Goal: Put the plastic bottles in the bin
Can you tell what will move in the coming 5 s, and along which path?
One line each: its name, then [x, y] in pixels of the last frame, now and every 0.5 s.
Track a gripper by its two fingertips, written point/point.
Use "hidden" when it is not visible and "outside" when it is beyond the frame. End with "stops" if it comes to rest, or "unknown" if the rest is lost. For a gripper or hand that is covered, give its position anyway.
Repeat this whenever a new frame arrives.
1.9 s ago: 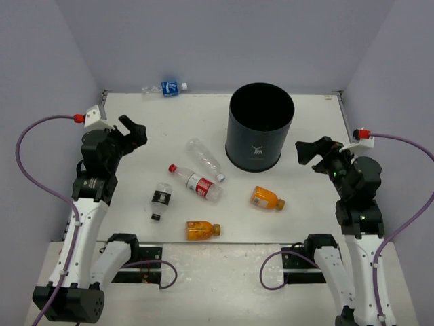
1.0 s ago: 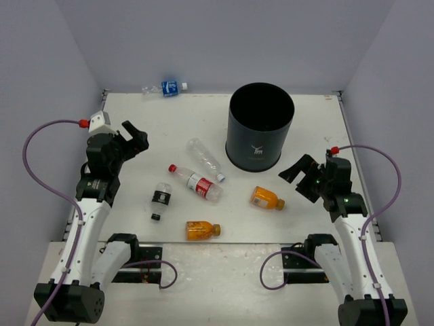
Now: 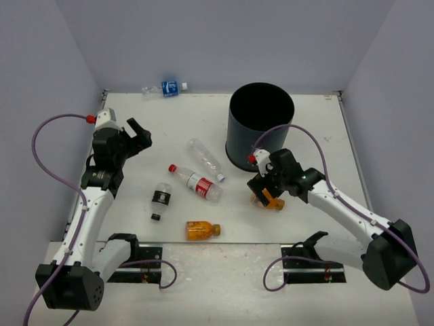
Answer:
orange bottle with label: [267, 199] [267, 200] hidden [269, 102] [272, 90] [262, 110] hidden hidden hidden hidden hidden
orange bottle: [202, 230] [202, 230] [202, 230] [202, 230] [202, 230] [202, 230] [202, 230] [202, 230] [202, 230] [201, 229] [201, 205]
robot's left gripper: [127, 143]/[149, 133] [121, 143]/[143, 132] [119, 144]/[141, 132] [124, 142]/[146, 131] [133, 146]/[154, 137] [147, 173]/[167, 165] [154, 184]/[174, 177] [151, 174]/[172, 166] [148, 169]/[169, 162] [148, 174]/[169, 166] [151, 179]/[171, 170]
robot's right gripper: [258, 198]/[274, 181] [263, 209]/[275, 191] [256, 201]/[263, 187] [246, 130]/[263, 117] [262, 88]/[280, 85] [267, 87]/[293, 87] [270, 105]/[296, 98] [212, 206]/[219, 179] [199, 242]/[198, 217] [193, 237]/[193, 223] [189, 211]/[192, 195]

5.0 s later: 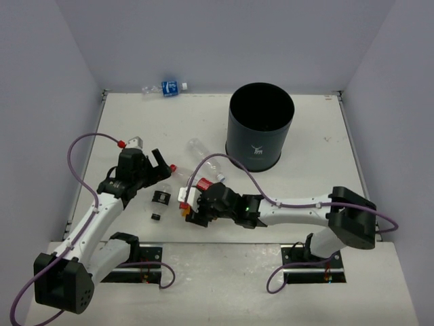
orange bottle: [198, 212] [246, 108] [263, 109] [267, 130] [263, 130] [268, 131] hidden hidden hidden hidden [269, 131]
small bottle with black label: [161, 200] [161, 200] [161, 200] [163, 201] [164, 198] [161, 175] [184, 162] [207, 153] [217, 150] [239, 133] [271, 97]
robot's left gripper: [150, 178]/[171, 170] [150, 185]/[170, 177] [151, 194]/[171, 186] [155, 199]/[174, 190] [158, 199]/[171, 194] [154, 175]/[167, 170] [182, 150]/[191, 152] [209, 151]/[217, 157] [216, 148]/[224, 155] [199, 144]/[217, 147] [173, 162]/[194, 156]
robot's right gripper: [188, 217]/[192, 200] [236, 95]/[253, 89] [253, 83]/[278, 85] [264, 97]/[288, 103] [287, 123]/[308, 135] [279, 139]/[300, 145] [230, 172]/[242, 156] [196, 177]/[206, 160] [201, 164]/[208, 154] [220, 140]/[232, 136] [260, 92]/[277, 94]

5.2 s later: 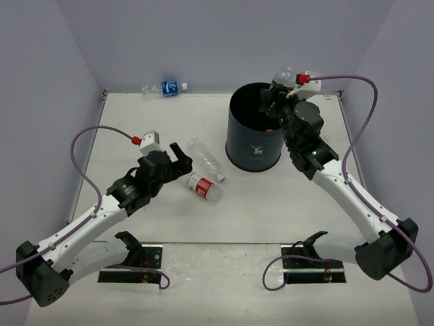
bottle with red cap and label: [197, 183] [197, 183] [197, 183] [197, 184] [193, 196] [194, 188] [202, 179] [207, 181] [210, 177] [245, 124] [257, 114]
robot's left gripper: [169, 168]/[190, 159] [166, 174]/[187, 163] [168, 181]/[189, 169] [173, 183]/[193, 171] [177, 184]/[189, 177] [177, 168]/[186, 164] [205, 154]/[211, 158] [210, 155]/[215, 161] [204, 150]/[216, 161] [175, 154]/[195, 147] [170, 160]/[191, 150]
robot's right gripper: [263, 90]/[280, 92] [260, 97]/[287, 101] [284, 128]/[309, 135] [282, 146]/[306, 154] [283, 147]/[307, 155] [261, 161]/[283, 155] [215, 196]/[221, 175] [195, 193]/[198, 175] [196, 182]/[199, 173] [232, 124]/[243, 119] [267, 71]/[282, 69]

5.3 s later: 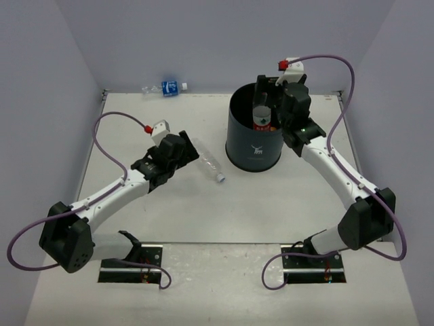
clear bottle with white cap: [205, 160] [205, 160] [205, 160] [204, 164] [217, 167] [225, 176] [228, 178] [231, 174] [249, 143] [272, 97] [255, 100]
robot's left gripper: [173, 160]/[194, 149] [183, 155]/[204, 146] [190, 158]/[210, 150] [195, 159]/[205, 156] [207, 151]/[216, 155] [233, 176]/[235, 188] [234, 176]/[236, 187] [234, 171]/[237, 187] [227, 160]/[237, 181] [210, 147]/[229, 160] [166, 119]/[187, 115]
robot's right gripper: [257, 85]/[283, 84] [278, 101]/[306, 102] [289, 137]/[312, 140] [288, 143]/[310, 147] [267, 151]/[286, 147] [243, 164]/[254, 153] [229, 178]/[238, 163] [229, 172]/[235, 162] [246, 135]/[259, 130] [276, 77]/[295, 76] [249, 87]/[266, 87]

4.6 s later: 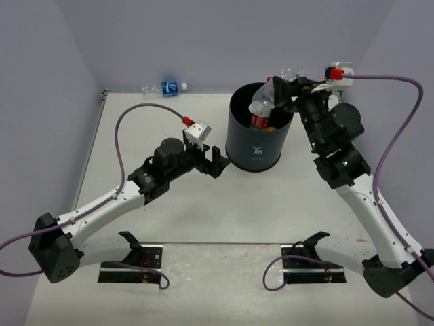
clear bottle with white cap: [275, 91] [252, 102] [273, 120] [275, 119] stops
bottle with blue label: [164, 89] [164, 89] [164, 89] [164, 88] [164, 88] [167, 87] [171, 87] [172, 66] [200, 104] [194, 146] [197, 158]
robot's left gripper: [210, 147]/[229, 160] [166, 119]/[187, 115] [150, 88]/[169, 78] [156, 102]/[167, 86] [161, 100]/[163, 82] [160, 91]/[158, 77] [165, 90]/[165, 83] [161, 65]/[163, 58] [192, 79]/[196, 81] [196, 137]/[200, 147] [199, 148]/[202, 156]
robot's right gripper: [276, 76]/[295, 76] [249, 87]/[266, 87] [244, 86]/[269, 86] [291, 48]/[322, 55] [297, 66]/[327, 73] [315, 76]/[346, 85] [334, 86]/[367, 97] [306, 98]/[337, 102] [254, 140]/[273, 123] [221, 173]/[232, 153] [207, 182]/[216, 160]

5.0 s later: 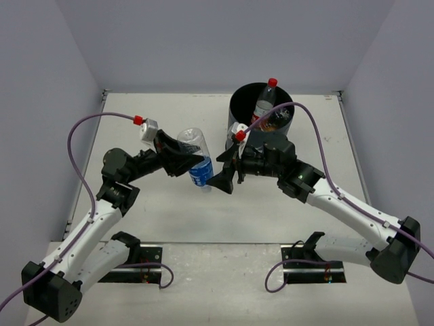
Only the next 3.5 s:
bottle with blue label: [197, 158] [203, 159] [243, 108] [255, 79] [250, 117] [251, 121] stops
robot's left gripper: [200, 148]/[203, 156] [206, 149]/[209, 158] [185, 135]/[202, 140] [154, 147]/[177, 139] [144, 148]/[167, 139] [144, 149]/[167, 140] [139, 155]/[161, 145] [130, 158]/[152, 146]
robot's right gripper: [206, 181]/[216, 159] [201, 172]/[205, 162] [229, 133]/[240, 127] [252, 74]/[266, 72] [239, 97]/[264, 93] [286, 89]/[313, 95] [308, 145]/[326, 160] [312, 153]/[329, 170]

